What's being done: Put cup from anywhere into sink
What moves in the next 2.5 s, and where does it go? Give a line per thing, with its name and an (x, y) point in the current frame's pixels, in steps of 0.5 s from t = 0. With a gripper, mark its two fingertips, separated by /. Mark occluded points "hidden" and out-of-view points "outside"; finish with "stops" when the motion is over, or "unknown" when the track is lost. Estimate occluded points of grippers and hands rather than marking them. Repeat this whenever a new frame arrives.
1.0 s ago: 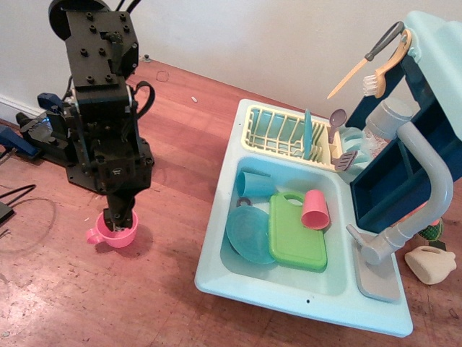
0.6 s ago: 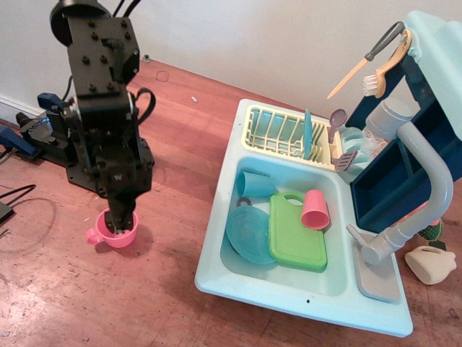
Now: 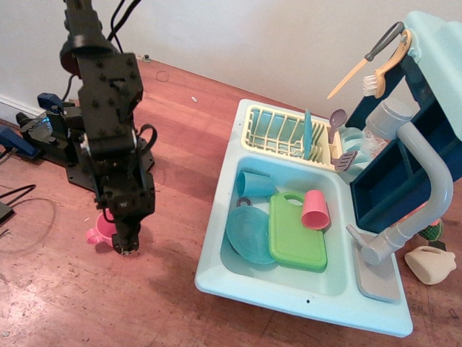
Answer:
pink cup with handle: (113, 228) (113, 228) (114, 228) (118, 227) (131, 228) (140, 189)
black robot gripper: (128, 253)/(122, 241) (114, 268)/(112, 250) (119, 273)/(117, 248) (125, 277)/(124, 247) (136, 280)/(136, 249) (145, 242)/(144, 211)

